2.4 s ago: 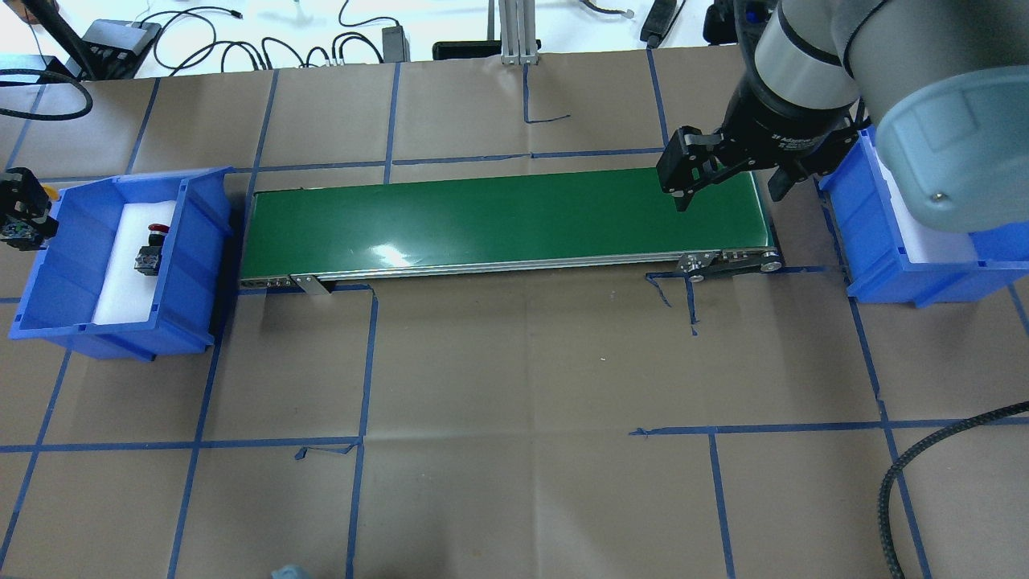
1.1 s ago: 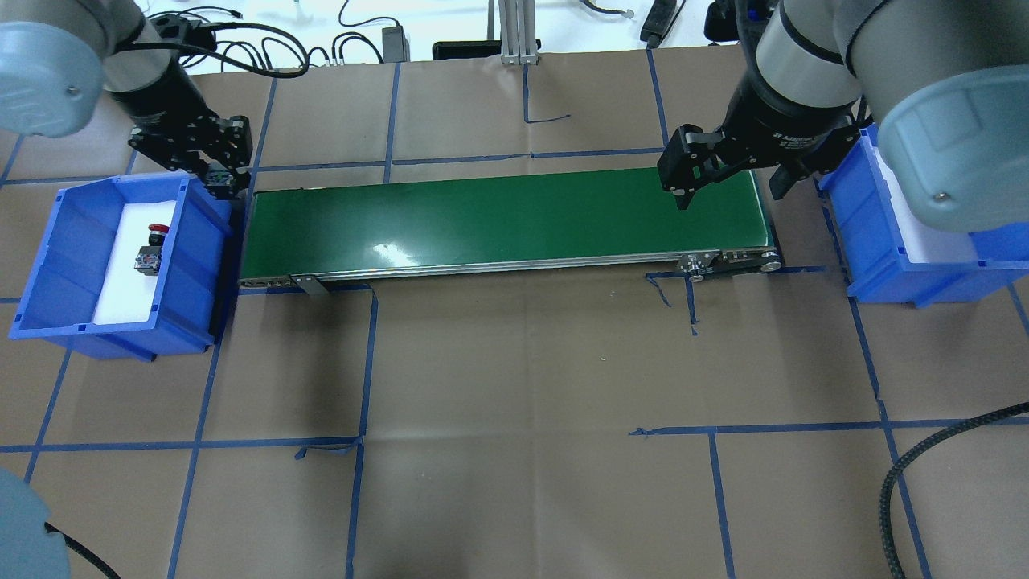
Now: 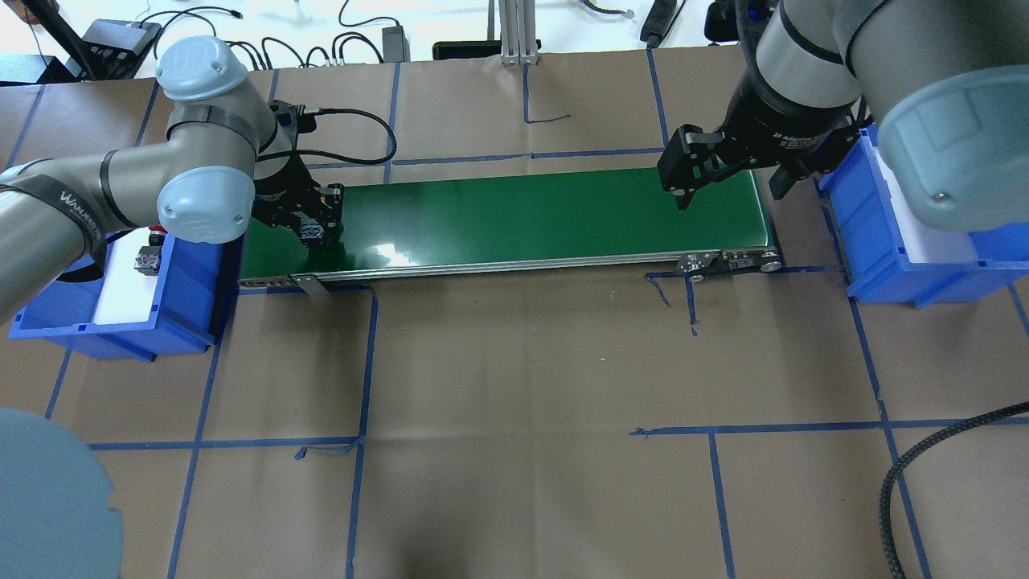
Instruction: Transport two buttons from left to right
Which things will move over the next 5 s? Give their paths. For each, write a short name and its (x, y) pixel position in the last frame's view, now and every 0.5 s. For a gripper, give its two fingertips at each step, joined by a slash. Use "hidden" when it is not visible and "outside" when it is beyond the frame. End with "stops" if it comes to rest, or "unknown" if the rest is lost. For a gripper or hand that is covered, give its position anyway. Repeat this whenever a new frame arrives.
yellow-capped push button: (312, 220) (325, 225) (340, 224) (354, 223) (368, 221) (381, 220) (395, 219) (410, 218) (424, 217) (439, 216) (453, 215)
robot's left gripper: (306, 233)/(330, 230) (294, 221)/(331, 218) (226, 179)/(290, 171) (165, 167)/(236, 160) (63, 187)/(134, 179) (8, 216)/(75, 210) (27, 229)/(90, 224) (59, 240)/(117, 235) (100, 245)/(154, 240) (122, 254)/(174, 250) (128, 258)/(176, 254)

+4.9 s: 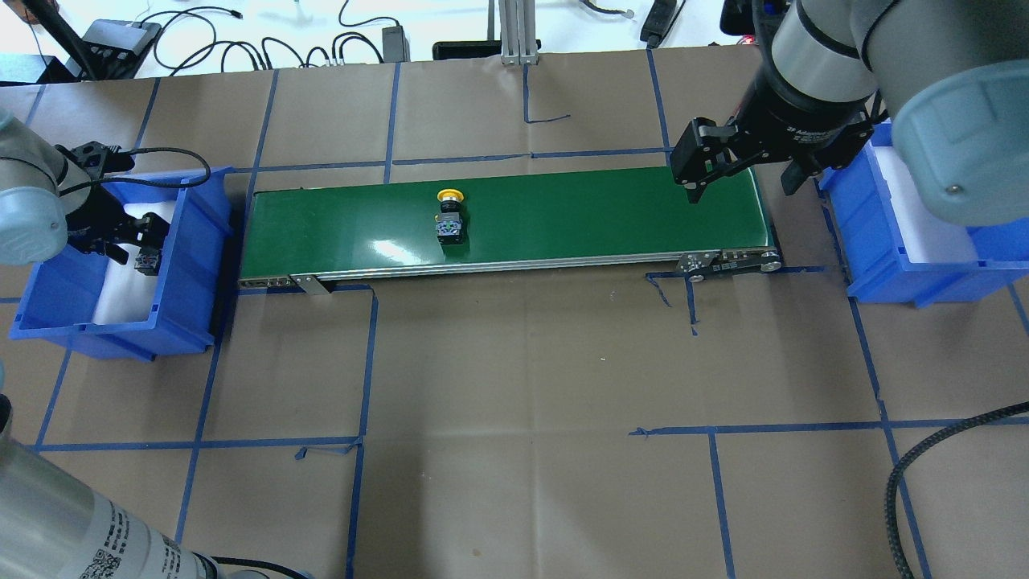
yellow-capped push button: (450, 216) (465, 214) (480, 214) (495, 213) (510, 212) (525, 211) (540, 209) (555, 208) (569, 207) (584, 207) (599, 206)
red-capped push button: (151, 249) (149, 247) (134, 234) (150, 220) (167, 206) (183, 192) (222, 201) (263, 210) (292, 216) (308, 217) (324, 219)
robot's left gripper: (127, 258)/(177, 254) (141, 256)/(166, 254) (123, 237)/(146, 236) (75, 221)/(101, 219) (87, 208)/(115, 207) (171, 194)/(200, 194) (223, 206)/(250, 205) (254, 220)/(280, 218) (285, 223)/(309, 222) (258, 203)/(315, 200) (227, 189)/(293, 186)
robot's right gripper: (694, 194)/(782, 187) (694, 194)/(781, 187) (697, 189)/(785, 181) (694, 186)/(781, 178) (681, 190)/(761, 183) (680, 190)/(760, 183) (679, 189)/(759, 183) (675, 193)/(754, 187) (664, 180)/(738, 174) (651, 153)/(719, 148) (643, 164)/(707, 161)

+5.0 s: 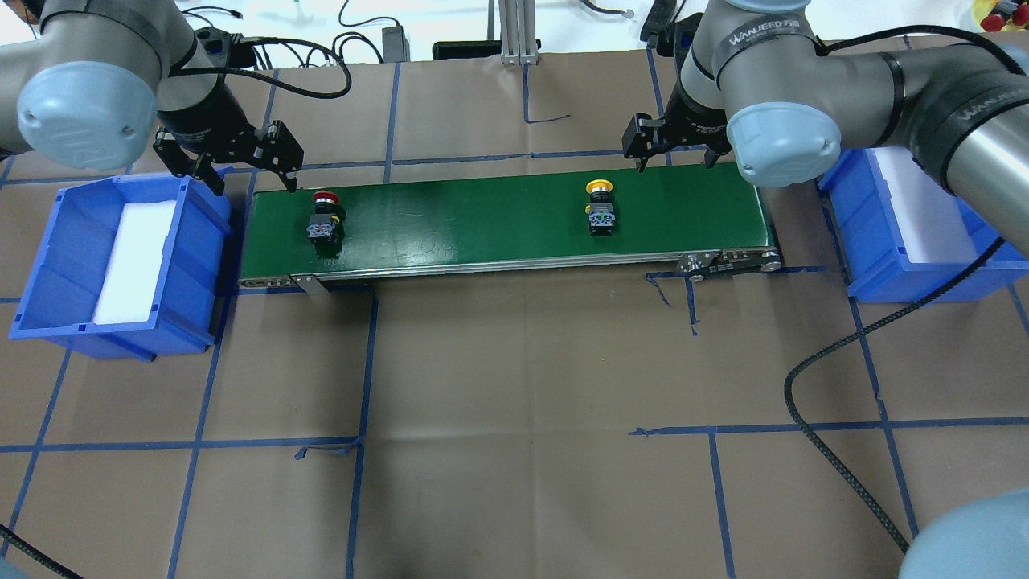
yellow-capped push button: (600, 206) (615, 205) (630, 204) (643, 204) (655, 203) (705, 174) (829, 148) (947, 160) (949, 192) (946, 223) (933, 241)
red-capped push button: (325, 219) (338, 218) (352, 217) (366, 216) (379, 216) (393, 214) (405, 214) (420, 212) (432, 211) (446, 211) (460, 210)
robot's left gripper: (225, 190)/(292, 186) (212, 207)/(288, 202) (218, 217)/(296, 212) (234, 213)/(312, 207) (241, 207)/(317, 203) (232, 198)/(308, 197) (224, 200)/(301, 200) stops
robot's right gripper: (643, 165)/(706, 162) (631, 173)/(692, 172) (620, 184)/(679, 186) (619, 199)/(676, 201) (634, 209)/(669, 210) (674, 182)/(699, 181) (814, 144)/(845, 141) (922, 163)/(950, 156) (933, 196)/(959, 190) (929, 232)/(953, 226) (914, 253)/(937, 248)

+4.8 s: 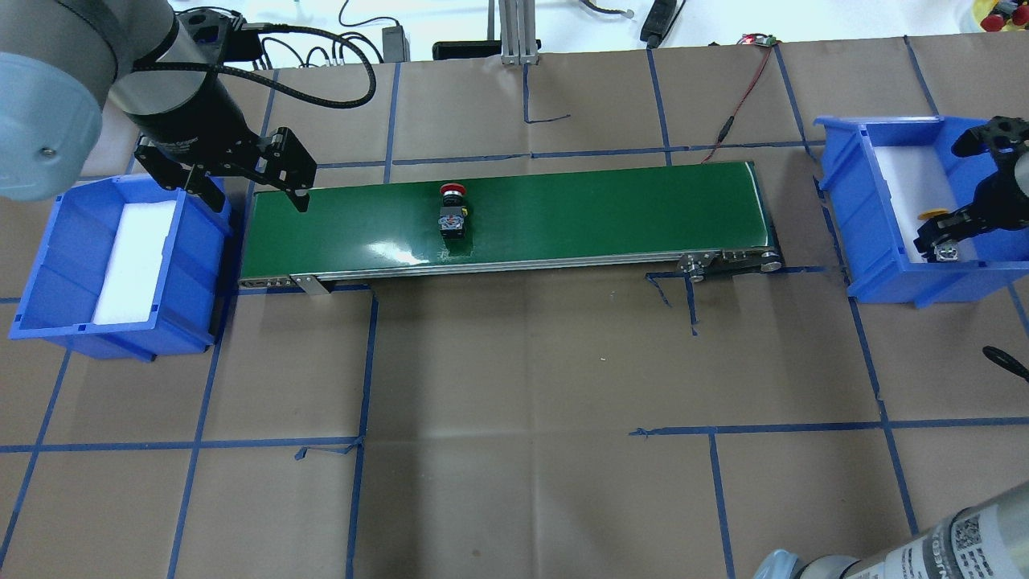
red-capped push button: (453, 211) (468, 209) (482, 208) (496, 207) (510, 206) (525, 206) (540, 205) (555, 204) (570, 203) (584, 202) (599, 201)
robot's right gripper: (921, 244)/(945, 239) (911, 259)/(934, 254) (911, 255)/(941, 249) (928, 226)/(976, 216) (948, 181)/(1006, 174) (905, 156)/(982, 163) (797, 147)/(879, 158) (730, 162)/(814, 171) (711, 157)/(789, 165) (688, 172)/(759, 179) (672, 179)/(740, 187)

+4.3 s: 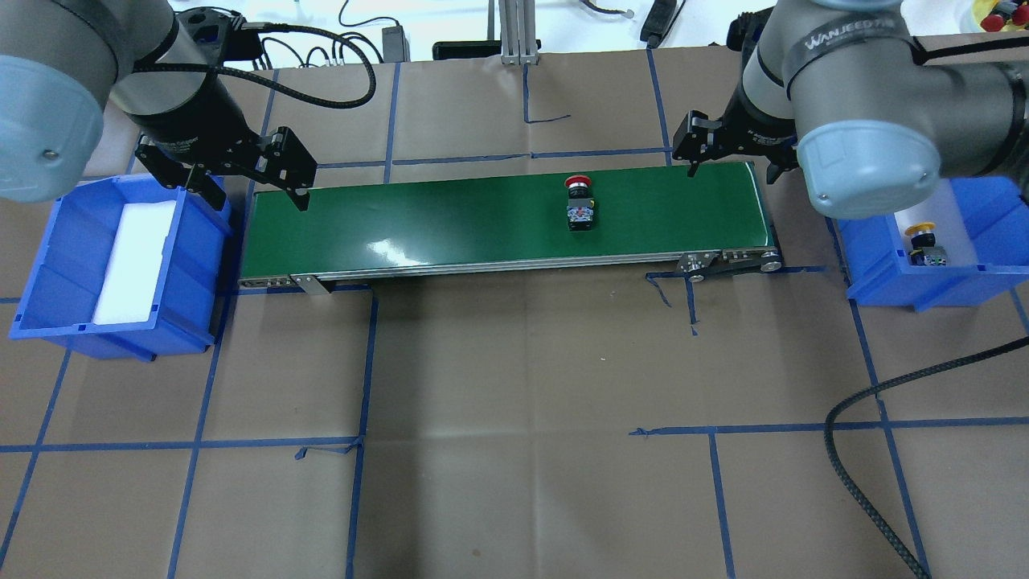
red-capped push button: (579, 203) (594, 201) (609, 200) (625, 199) (640, 199) (656, 199) (689, 178) (730, 148) (771, 117) (832, 123) (896, 134)
robot's right gripper: (694, 169)/(767, 176) (680, 176)/(750, 183) (661, 184)/(726, 194) (650, 179)/(712, 187) (633, 187)/(693, 194) (630, 202)/(687, 209) (640, 209)/(680, 213) (663, 194)/(690, 194) (739, 137)/(769, 134) (889, 112)/(919, 105) (951, 138)/(978, 131)

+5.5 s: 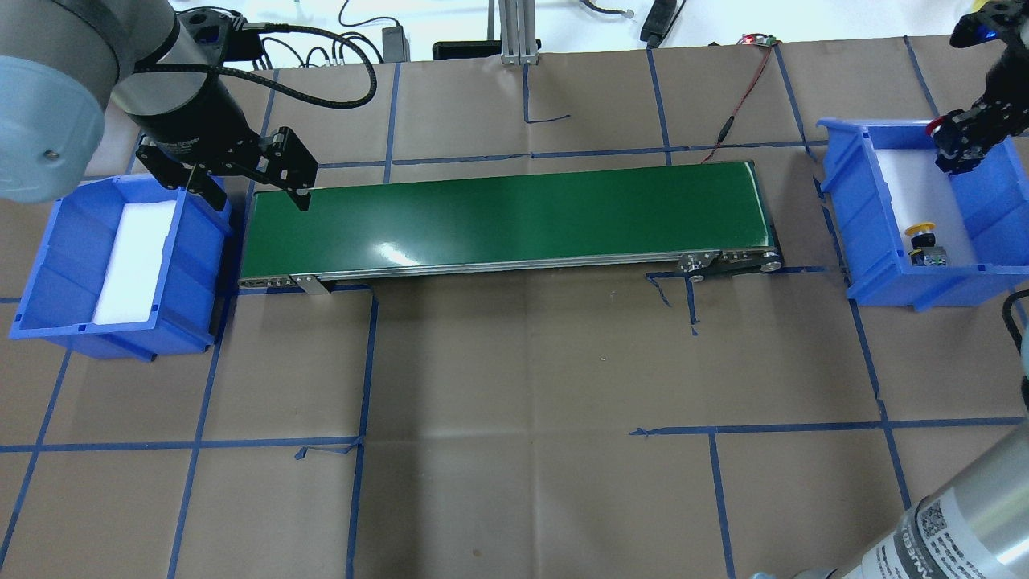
red-capped push button: (953, 143) (931, 154) (913, 163) (904, 170) stops
robot's right gripper: (947, 164)/(972, 157) (928, 173)/(953, 166) (903, 183)/(926, 177) (894, 187)/(917, 181) (886, 185)/(934, 174) (907, 163)/(964, 150) (927, 120)/(1005, 114) (803, 113)/(892, 114) (720, 153)/(808, 157) (702, 157)/(787, 163) (702, 158)/(788, 164)

